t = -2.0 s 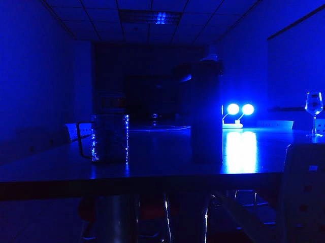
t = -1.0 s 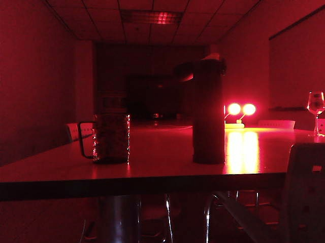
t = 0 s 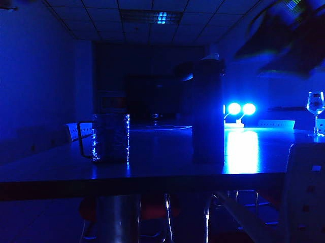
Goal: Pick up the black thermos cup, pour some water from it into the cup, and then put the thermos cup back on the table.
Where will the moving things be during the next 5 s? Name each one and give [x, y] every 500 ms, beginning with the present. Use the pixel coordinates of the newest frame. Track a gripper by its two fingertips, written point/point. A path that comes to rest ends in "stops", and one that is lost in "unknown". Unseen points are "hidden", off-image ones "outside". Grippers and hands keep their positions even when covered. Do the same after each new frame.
black thermos cup: [207, 110] [207, 110] [207, 110] [205, 110] [212, 109] [221, 92] [227, 104] [226, 111] [223, 111] [219, 110] [216, 110]
robot's left gripper: [19, 9]/[33, 2] [25, 7]/outside [24, 7]/outside [24, 7]/[38, 0] [24, 7]/[38, 0] [24, 7]/[38, 0] [24, 9]/[39, 2] [25, 9]/[39, 1] [25, 9]/[39, 2] [25, 8]/[39, 0] [26, 5]/outside
robot's right gripper: [234, 53]/[259, 69] [199, 86]/[224, 97] [189, 91]/[213, 101] [189, 95]/[208, 102] [196, 97]/[218, 101] [203, 83]/[229, 83] [215, 91]/[241, 91] [213, 101]/[240, 102] [206, 99]/[240, 101] [200, 92]/[235, 92] [194, 95]/[228, 94]

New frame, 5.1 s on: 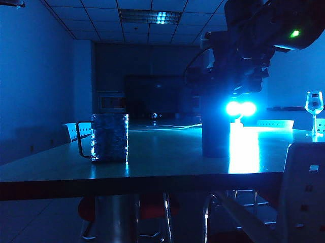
robot's right gripper: [194, 93]/[227, 92] [197, 89]/[230, 88] [201, 82]/[228, 88] [200, 90]/[223, 94] [196, 99]/[219, 102] [198, 100]/[217, 102] [195, 85]/[221, 88] [194, 98]/[220, 101] [198, 101]/[217, 104] [201, 98]/[221, 101] [201, 96]/[225, 98]

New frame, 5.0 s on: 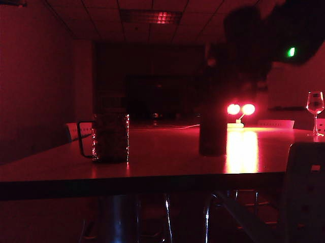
black thermos cup: [213, 108] [215, 109] [215, 110] [213, 110] [210, 110] [210, 110] [209, 110] [205, 110] [204, 110] [198, 109] [176, 103]
robot's right gripper: [201, 97]/[225, 99] [202, 101]/[226, 104] [201, 102]/[225, 103] [197, 102]/[222, 103] [192, 103]/[224, 104] [189, 98]/[220, 101] [197, 95]/[224, 101] [188, 100]/[212, 106] [187, 107]/[212, 112] [192, 107]/[210, 111] [164, 103]/[184, 103]

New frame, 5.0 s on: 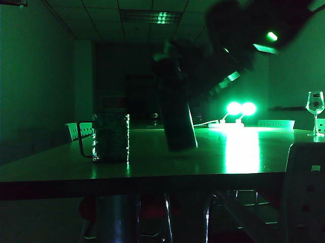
black thermos cup: [175, 102] [163, 97] [157, 105] [157, 106] [157, 107] [160, 106] [162, 104] [159, 102] [158, 102] [159, 99] [158, 98]
robot's left gripper: [29, 5]/outside [32, 8]/[41, 2] [36, 20]/[37, 20] [50, 24]/[51, 24] stops
robot's right gripper: [162, 103]/[183, 102] [150, 99]/[170, 94] [144, 108]/[161, 96] [147, 114]/[161, 98] [149, 114]/[159, 95] [153, 113]/[162, 93] [156, 114]/[161, 92] [153, 112]/[155, 89] [155, 112]/[153, 88] [156, 109]/[155, 86] [156, 109]/[153, 85]

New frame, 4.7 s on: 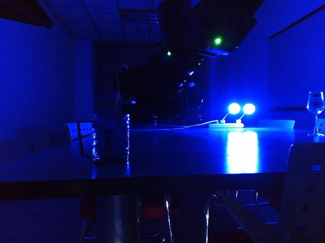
black thermos cup: [158, 99] [157, 98] [156, 95] [154, 92] [153, 89] [151, 87] [151, 86] [150, 85] [150, 84] [149, 82] [149, 80]
robot's right gripper: [156, 109]/[154, 86] [156, 108]/[152, 85] [156, 105]/[150, 82] [155, 103]/[148, 80] [153, 98]/[145, 74] [152, 97]/[142, 74] [152, 94]/[141, 71] [151, 93]/[140, 71] [150, 91]/[138, 68] [149, 88]/[137, 66] [148, 87]/[137, 64]

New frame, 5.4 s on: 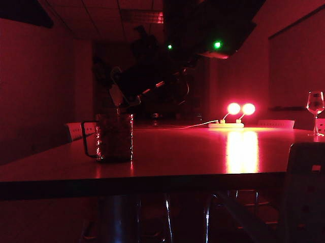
black thermos cup: [149, 80] [149, 80] [148, 79] [146, 77] [171, 63] [215, 39] [206, 74] [209, 92] [213, 110] stops
robot's right gripper: [149, 87]/[137, 64] [149, 87]/[137, 65] [148, 88]/[137, 65] [147, 89]/[138, 65] [149, 79]/[157, 57] [204, 42]/[225, 29] [195, 62]/[215, 62] [202, 91]/[222, 93] [201, 108]/[220, 111] [196, 107]/[220, 111] [198, 99]/[223, 102]

